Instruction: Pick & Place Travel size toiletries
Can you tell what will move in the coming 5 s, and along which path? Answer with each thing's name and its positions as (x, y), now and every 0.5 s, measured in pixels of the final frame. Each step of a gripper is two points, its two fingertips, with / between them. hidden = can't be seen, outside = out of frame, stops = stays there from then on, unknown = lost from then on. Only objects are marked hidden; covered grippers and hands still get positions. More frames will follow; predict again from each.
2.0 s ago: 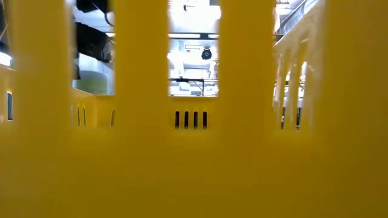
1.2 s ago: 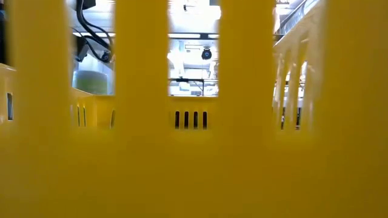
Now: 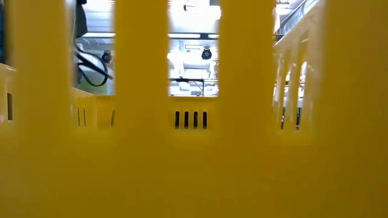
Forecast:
left gripper: (48, 138)/(21, 138) (44, 142)/(18, 142) (41, 142)/(23, 142) (38, 142)/(26, 142) (36, 142)/(27, 142) (43, 134)/(34, 134) (79, 93)/(72, 94) (137, 58)/(131, 62) (182, 47)/(159, 60) (201, 57)/(183, 77) (187, 102)/(171, 108)

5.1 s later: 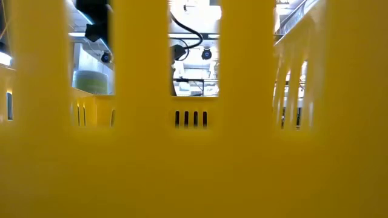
left gripper: (183, 112)/(167, 115) (183, 113)/(167, 116) (186, 107)/(161, 112) (183, 86)/(173, 96) (183, 84)/(169, 93) (183, 82)/(164, 90) (173, 80)/(150, 87) (122, 81)/(99, 85) (71, 82)/(47, 82) (48, 87)/(25, 87) (38, 94)/(15, 94)

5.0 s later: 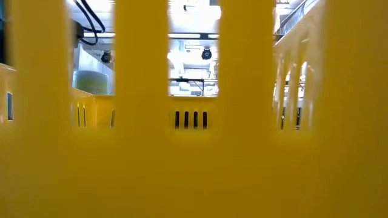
left gripper: (38, 94)/(15, 94) (38, 101)/(14, 101) (39, 111)/(13, 111) (37, 123)/(11, 123) (36, 134)/(9, 134) (32, 139)/(10, 139) (28, 139)/(12, 139) (25, 139)/(15, 139) (25, 139)/(15, 139) (25, 139)/(15, 139) (30, 130)/(19, 130)

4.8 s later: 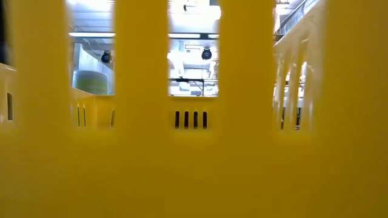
left gripper: (25, 139)/(15, 139) (38, 115)/(26, 117) (86, 85)/(76, 88) (142, 62)/(135, 67) (163, 63)/(155, 69) (182, 76)/(171, 86) (190, 88)/(176, 99) (189, 93)/(177, 102) (192, 91)/(182, 98) (194, 89)/(187, 93) (193, 65)/(190, 69)

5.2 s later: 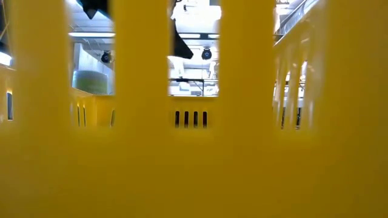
left gripper: (193, 54)/(190, 58) (195, 45)/(192, 49) (191, 42)/(188, 46) (182, 47)/(180, 51) (155, 48)/(152, 53) (138, 48)/(135, 53) (121, 50)/(118, 54) (105, 51)/(104, 56) (99, 51)/(97, 56) (94, 49)/(93, 54) (93, 50)/(92, 55)

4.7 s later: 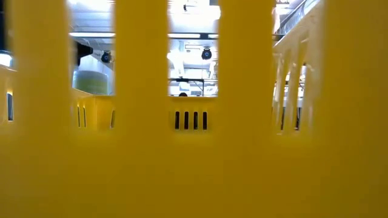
right gripper: (306, 73)/(321, 73) (297, 67)/(315, 67) (291, 73)/(309, 73) (291, 78)/(311, 78) (291, 84)/(312, 84) (291, 93)/(312, 93) (290, 102)/(312, 102) (288, 112)/(310, 112) (286, 121)/(309, 121) (286, 126)/(307, 126) (285, 130)/(304, 130)

